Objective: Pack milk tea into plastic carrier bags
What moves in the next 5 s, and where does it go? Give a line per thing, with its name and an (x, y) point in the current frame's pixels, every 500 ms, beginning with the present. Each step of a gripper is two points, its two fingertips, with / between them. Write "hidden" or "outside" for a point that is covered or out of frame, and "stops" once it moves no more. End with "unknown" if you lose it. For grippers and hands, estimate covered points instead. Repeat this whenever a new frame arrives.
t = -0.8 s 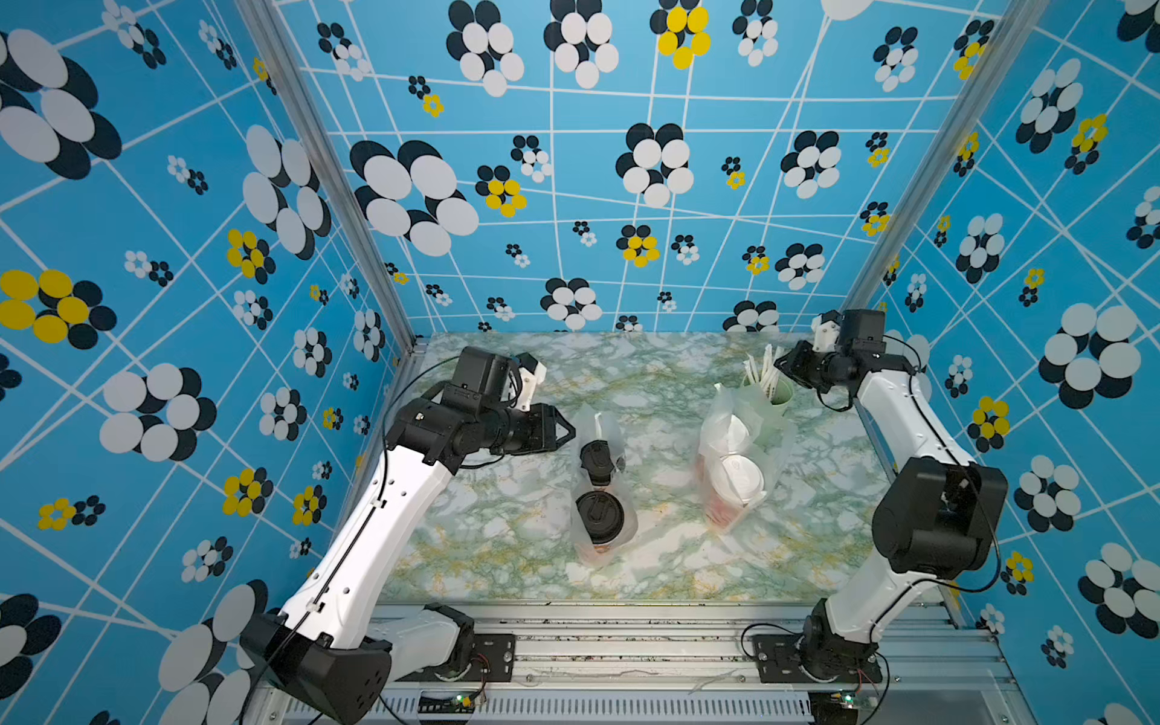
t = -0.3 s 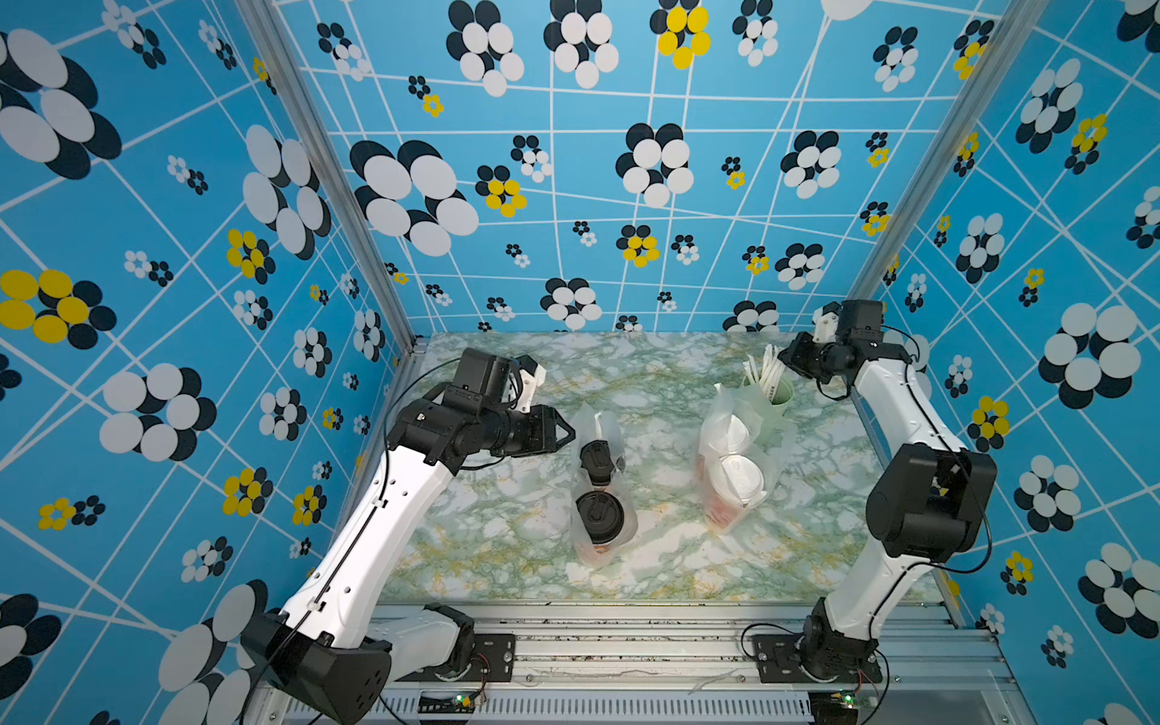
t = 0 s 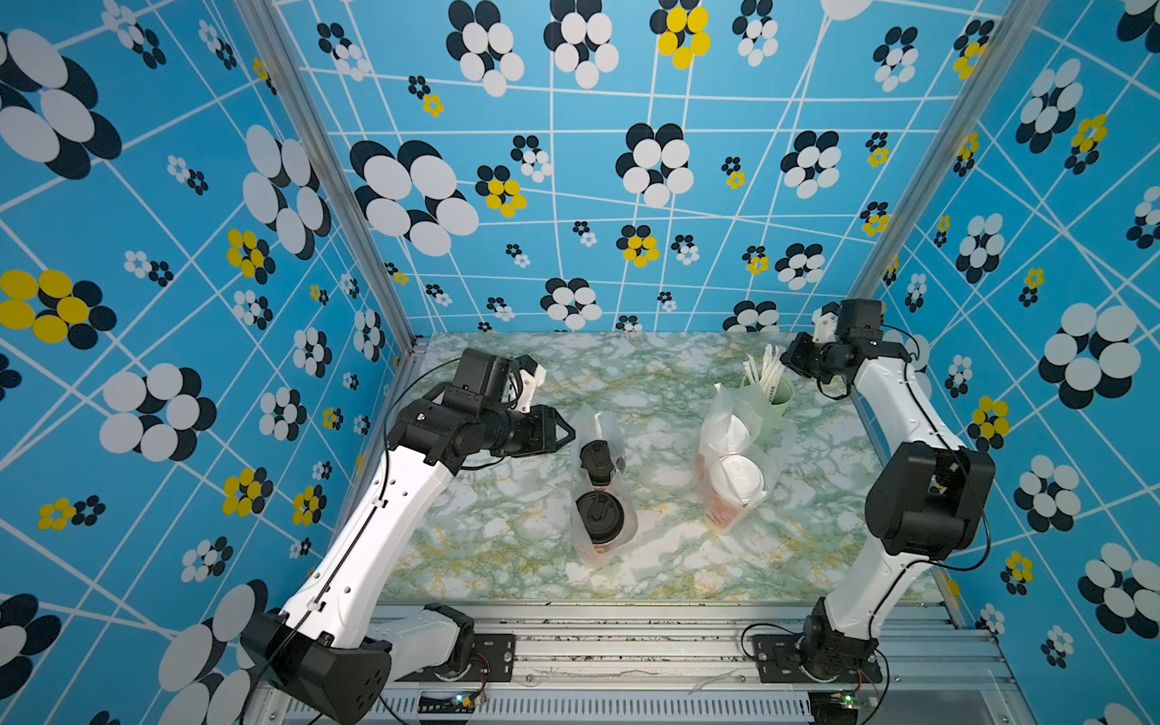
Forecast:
white paper-wrapped straw: (770, 377) (781, 368) (776, 341) (680, 433) (623, 481) (603, 502) (599, 523) (597, 538) (596, 548) stops
robot's left gripper: (557, 436)/(574, 432) (555, 436)/(573, 432) (548, 449)/(569, 446) (556, 513)/(585, 514) (586, 524)/(595, 524) (590, 523)/(590, 523) (590, 524)/(590, 524) (589, 523)/(590, 523) (534, 471)/(569, 466) (470, 439)/(515, 424) (446, 458)/(491, 449)
robot's right gripper: (781, 357)/(781, 357) (802, 335)/(802, 335) (807, 303)/(807, 303) (703, 378)/(704, 378) (630, 434)/(631, 434) (603, 461)/(603, 461) (599, 495)/(599, 495) (602, 535)/(607, 531) (674, 416)/(706, 406) (803, 421)/(857, 435) (781, 456)/(827, 465)

